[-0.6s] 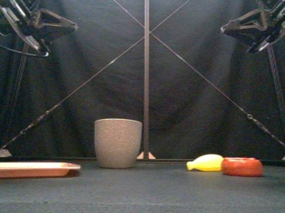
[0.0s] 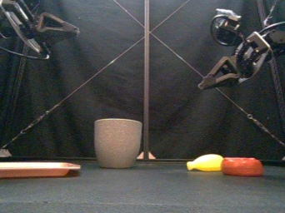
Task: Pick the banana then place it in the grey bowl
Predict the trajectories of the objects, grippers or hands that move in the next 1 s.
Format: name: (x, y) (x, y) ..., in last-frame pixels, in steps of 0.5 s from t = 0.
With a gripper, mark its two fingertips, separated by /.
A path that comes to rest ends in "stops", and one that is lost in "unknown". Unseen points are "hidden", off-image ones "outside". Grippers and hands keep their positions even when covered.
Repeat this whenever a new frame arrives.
left gripper: (79, 30)/(77, 35) (79, 37)/(78, 40) (81, 39)/(79, 43)
right gripper: (199, 86)/(201, 88) (199, 93)/(200, 109) (216, 118)/(210, 126)

